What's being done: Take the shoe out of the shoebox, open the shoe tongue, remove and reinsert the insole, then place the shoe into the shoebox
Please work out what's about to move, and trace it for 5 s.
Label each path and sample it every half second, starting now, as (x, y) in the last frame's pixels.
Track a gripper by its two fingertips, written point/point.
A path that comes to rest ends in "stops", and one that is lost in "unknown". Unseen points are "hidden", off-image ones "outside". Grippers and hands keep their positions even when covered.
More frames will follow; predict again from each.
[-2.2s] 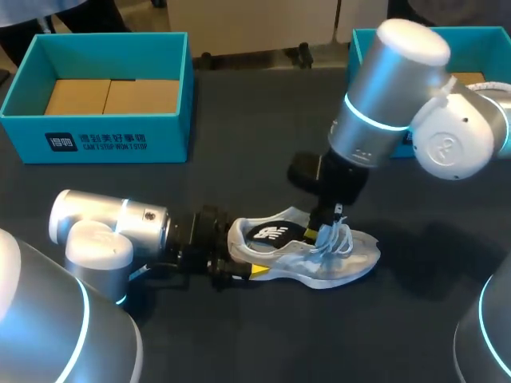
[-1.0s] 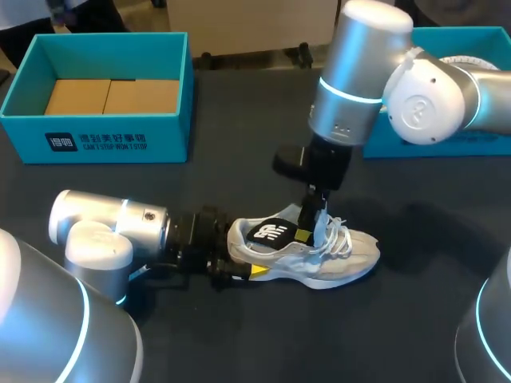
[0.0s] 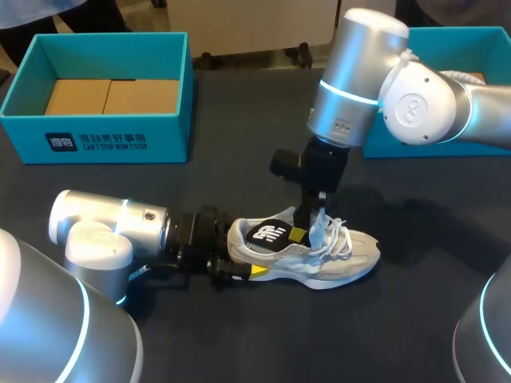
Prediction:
black insole with white logo: (303, 245) (302, 243) (300, 242) (290, 239) (285, 238) (283, 237) (282, 236) (282, 236) (271, 229) (263, 215) (257, 193)
robot's right gripper: (295, 241)/(295, 239) (295, 240)/(295, 239) (293, 238)/(293, 238) (285, 238)/(285, 238) (272, 233)/(270, 230) (280, 231)/(273, 222) (275, 231)/(271, 225) (270, 237)/(268, 234) (258, 228)/(258, 227) (260, 227)/(260, 227) (241, 177)/(240, 176)

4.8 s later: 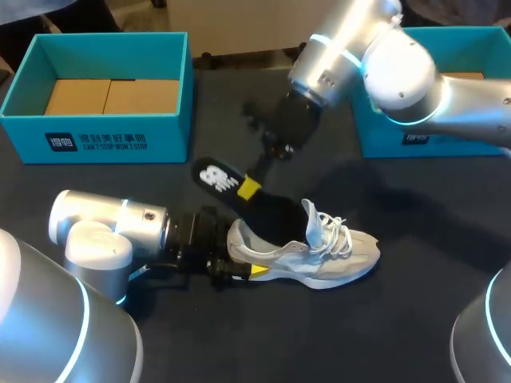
black insole with white logo: (258, 207) (255, 176) (249, 156) (258, 132) (282, 115) (309, 105) (338, 99) (355, 102) (355, 109) (355, 116) (356, 124)
robot's right gripper: (242, 198)/(242, 197) (248, 176)/(248, 176) (235, 141)/(235, 140) (250, 128)/(250, 128) (268, 94)/(269, 93) (294, 88)/(294, 87) (332, 87)/(332, 87) (347, 92)/(347, 91) (347, 93)/(347, 93) (347, 110)/(346, 109) (348, 113)/(348, 112)

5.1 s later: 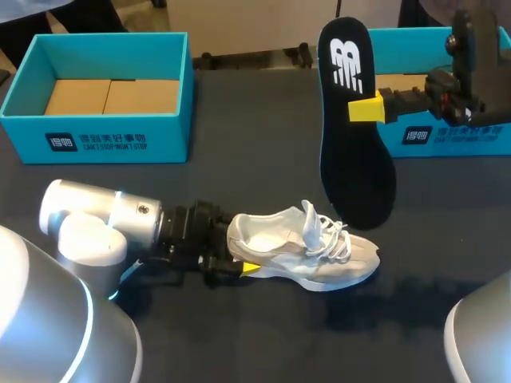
robot's left gripper: (261, 231)/(259, 266) (247, 230)/(243, 266) (238, 225)/(233, 261) (233, 214)/(231, 248) (235, 214)/(234, 249) (240, 210)/(234, 247) (245, 205)/(237, 241) (264, 191)/(254, 229) (292, 196)/(283, 232) (292, 214)/(289, 229) (291, 220)/(290, 222)

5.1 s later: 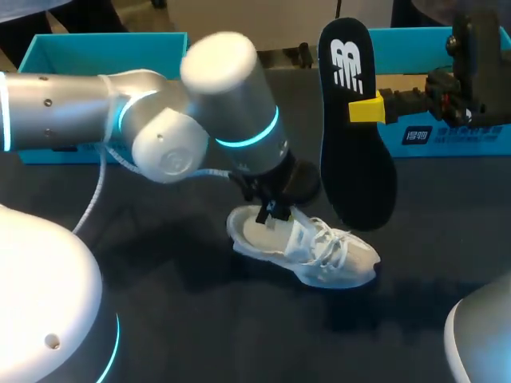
white sneaker: (303, 247) (291, 241) (282, 239) (273, 239) (278, 245) (280, 244) stops
robot's left gripper: (290, 218)/(289, 220) (284, 207)/(283, 210) (282, 207)/(280, 208) (278, 208)/(276, 209) (279, 215)/(277, 216) (290, 219)/(286, 222) (302, 202)/(274, 221) (298, 187)/(265, 211) (285, 175)/(252, 201) (275, 165)/(244, 193) (291, 183)/(258, 209)

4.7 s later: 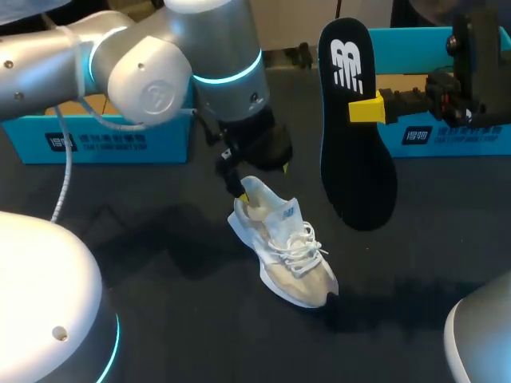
white sneaker: (283, 243) (283, 243) (283, 243) (283, 243) (283, 242) (282, 240) (282, 238) (268, 242) (266, 252) (268, 258) (269, 257)
robot's left gripper: (279, 171)/(247, 198) (298, 186)/(265, 211) (307, 193)/(273, 215) (309, 197)/(272, 216) (301, 205)/(280, 216) (295, 210)/(292, 212) (292, 203)/(289, 203) (277, 206)/(274, 206) (269, 223)/(267, 223) (284, 232)/(280, 232) (307, 216)/(275, 223)

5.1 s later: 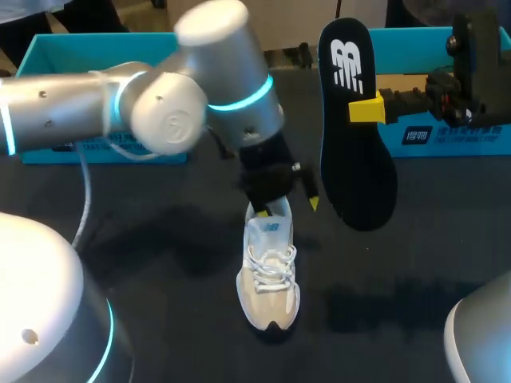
black insole with white logo: (356, 126) (356, 126) (356, 126) (358, 125) (357, 121) (345, 116) (332, 110) (319, 116) (305, 129) (294, 138) (293, 140)
robot's left gripper: (310, 207)/(273, 217) (292, 174)/(255, 195) (290, 157)/(257, 181) (269, 140)/(246, 167) (253, 138)/(244, 166) (247, 135)/(242, 165) (241, 125)/(245, 158) (249, 127)/(252, 159) (255, 123)/(258, 155) (263, 117)/(266, 148) (274, 122)/(275, 141)
robot's right gripper: (349, 114)/(349, 113) (349, 114)/(349, 113) (349, 114)/(349, 113) (349, 114)/(349, 113) (348, 93)/(348, 93) (336, 77)/(335, 77) (320, 84)/(320, 85) (310, 90)/(310, 90) (299, 102)/(299, 103) (288, 111)/(288, 111) (288, 114)/(288, 115)

